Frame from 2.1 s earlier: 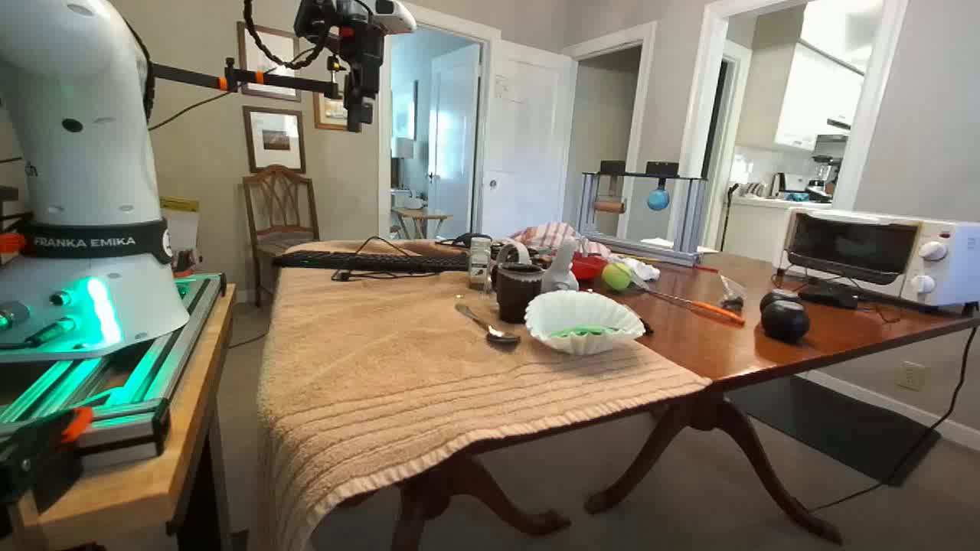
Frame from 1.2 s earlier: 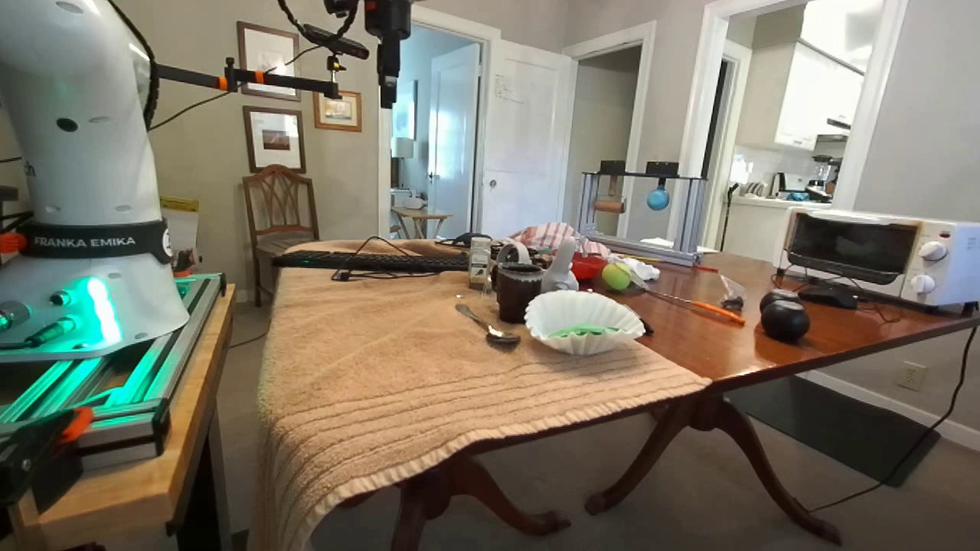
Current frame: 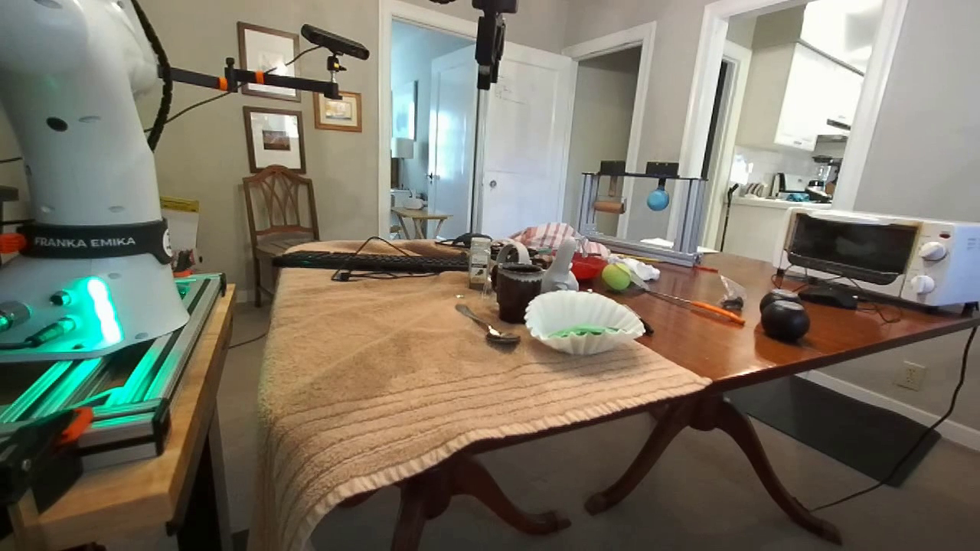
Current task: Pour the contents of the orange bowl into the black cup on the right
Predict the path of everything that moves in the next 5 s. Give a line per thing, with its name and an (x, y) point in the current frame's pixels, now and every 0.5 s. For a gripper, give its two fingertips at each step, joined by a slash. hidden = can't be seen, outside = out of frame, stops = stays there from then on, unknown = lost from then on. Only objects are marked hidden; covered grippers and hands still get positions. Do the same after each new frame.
gripper: (484, 90)/(491, 84) (533, 118)/(539, 109) (552, 167)/(556, 156) (554, 169)/(560, 157) (559, 220)/(568, 207) (561, 252)/(570, 239) (562, 258)/(572, 244) (565, 274)/(575, 259) (566, 278)/(572, 267) (570, 274)/(571, 272) (573, 271)/(574, 270)

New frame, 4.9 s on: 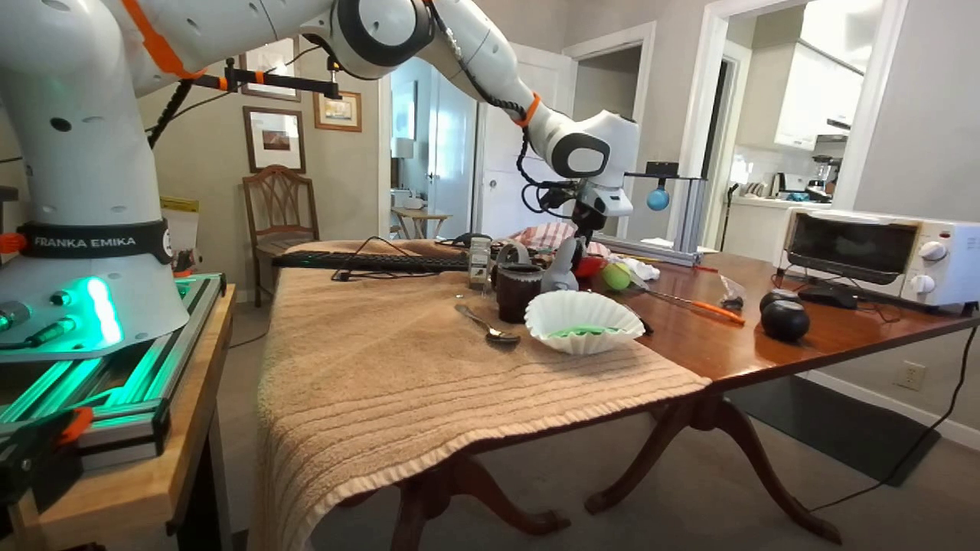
orange bowl: (588, 265) (587, 251) (579, 235) (569, 228) (560, 223) (551, 218) (544, 215) (537, 214) (537, 212) (537, 210) (532, 217)
gripper: (572, 272)/(573, 271) (579, 258)/(579, 256) (576, 245)/(576, 244) (565, 238)/(565, 237) (563, 236)/(563, 235) (550, 226)/(550, 225) (526, 226)/(527, 225) (516, 223)/(518, 221) (527, 223)/(528, 222) (514, 217)/(516, 215) (504, 230)/(506, 229)

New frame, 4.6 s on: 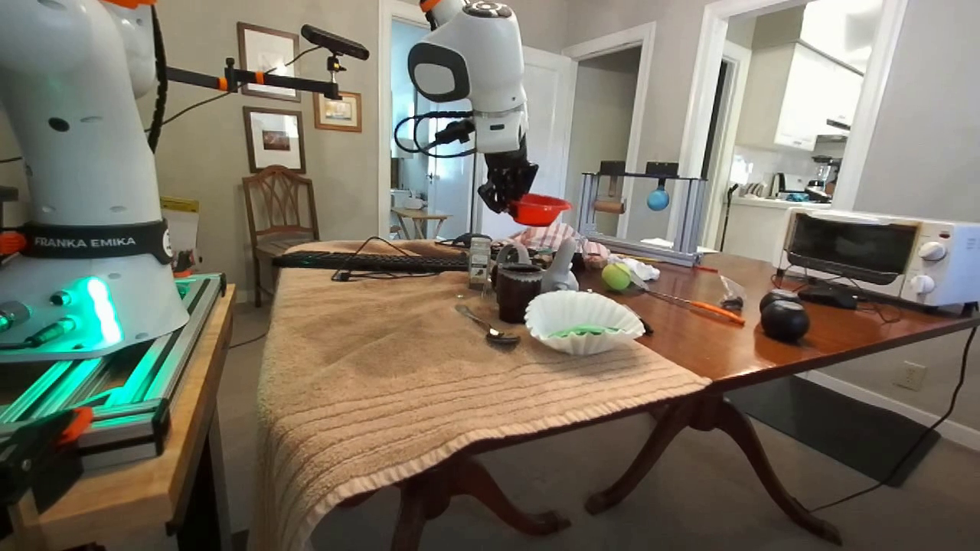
orange bowl: (537, 210) (531, 219) (525, 229) (525, 241) (531, 254) (536, 267) (538, 264) (540, 257) (541, 245) (544, 225) (545, 201)
gripper: (512, 218)/(514, 217) (499, 233)/(502, 232) (489, 233)/(491, 232) (494, 250)/(497, 249) (491, 258)/(495, 257) (501, 278)/(504, 276) (500, 298)/(504, 296) (504, 279)/(507, 277) (505, 273)/(508, 271) (516, 245)/(519, 243) (523, 222)/(525, 221)

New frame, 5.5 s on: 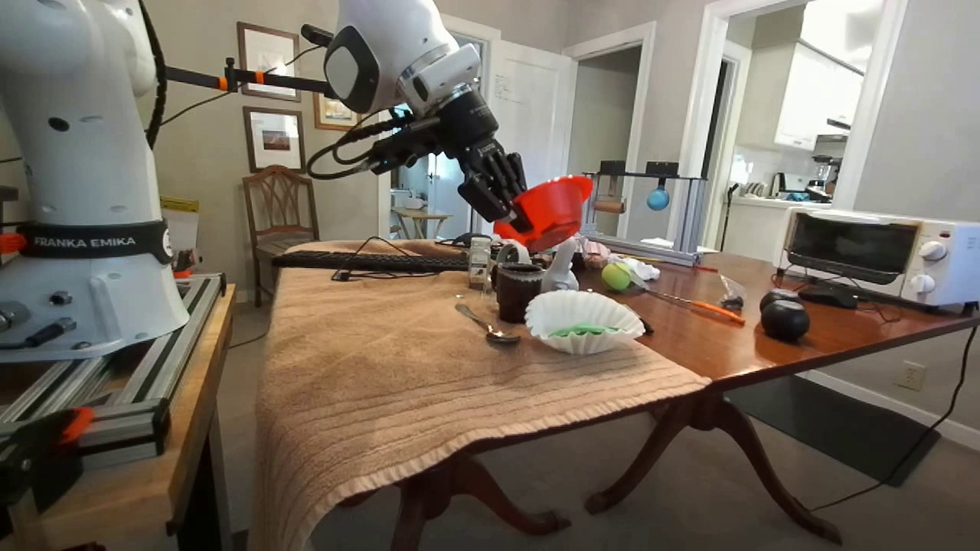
orange bowl: (544, 213) (550, 224) (556, 239) (553, 233) (551, 228) (548, 221) (547, 214) (542, 221) stops
gripper: (527, 233)/(528, 231) (539, 243)/(540, 242) (551, 254)/(551, 253) (561, 239)/(561, 238) (556, 236)/(556, 236) (549, 226)/(549, 226) (548, 218)/(547, 219) (542, 224)/(542, 224) stops

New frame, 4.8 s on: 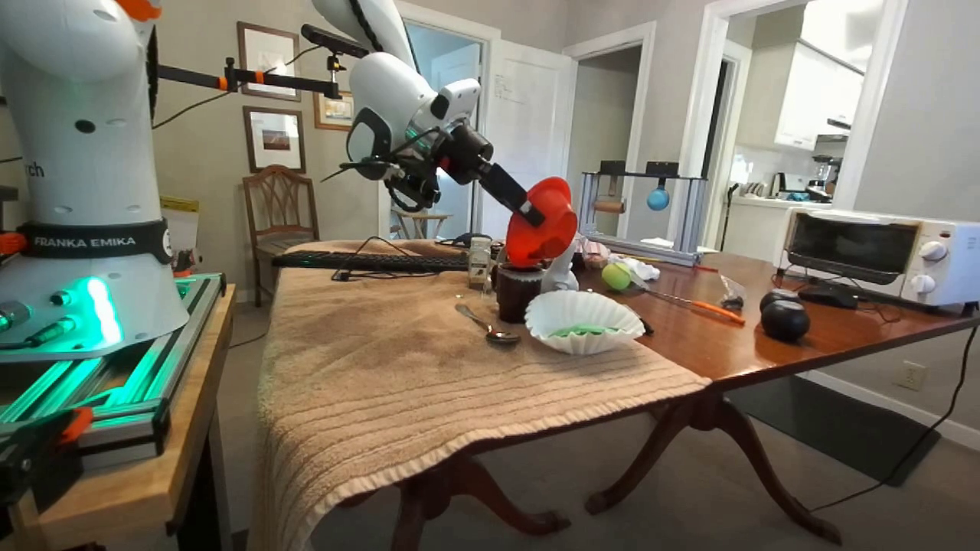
gripper: (542, 224)/(542, 224) (542, 223)/(542, 224) (531, 220)/(531, 221) (528, 217)/(528, 219) (536, 215)/(536, 216) (538, 216)/(538, 217) (536, 212)/(536, 214) (537, 206)/(537, 208) (533, 205)/(533, 207) (526, 205)/(526, 207) (521, 209)/(521, 211)

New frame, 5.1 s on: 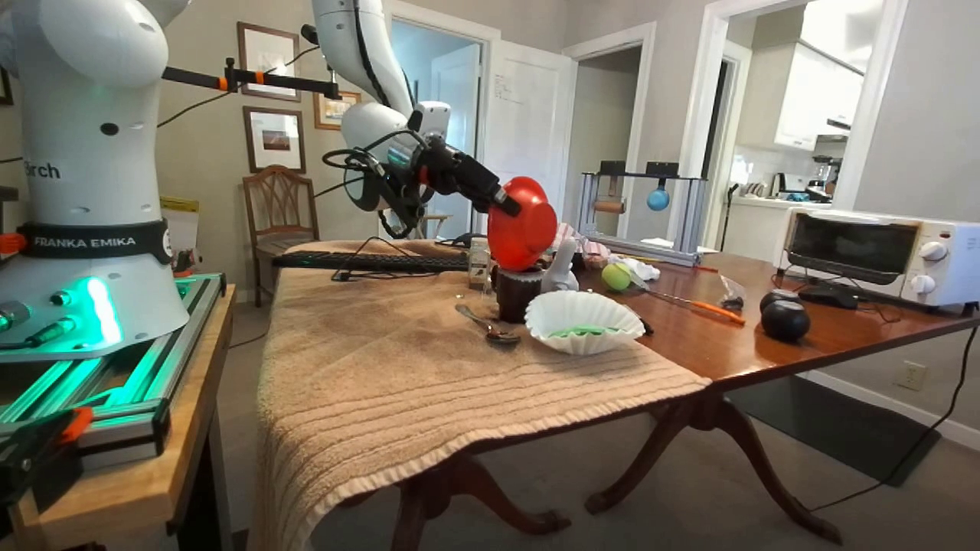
orange bowl: (521, 223) (536, 211) (551, 198) (568, 181) (569, 172) (537, 192) (507, 223) (492, 235) (506, 212) (516, 190) (526, 183)
small clear bottle: (479, 262) (479, 262) (479, 262) (479, 262) (479, 262) (478, 262) (474, 262) (470, 264) (452, 274) stops
gripper: (520, 212)/(520, 214) (525, 213)/(526, 214) (543, 205)/(544, 206) (574, 195)/(574, 194) (566, 190)/(565, 188) (533, 213)/(532, 211) (505, 245)/(505, 242) (488, 254)/(487, 252) (503, 236)/(503, 234) (520, 207)/(519, 205) (519, 209)/(519, 207)

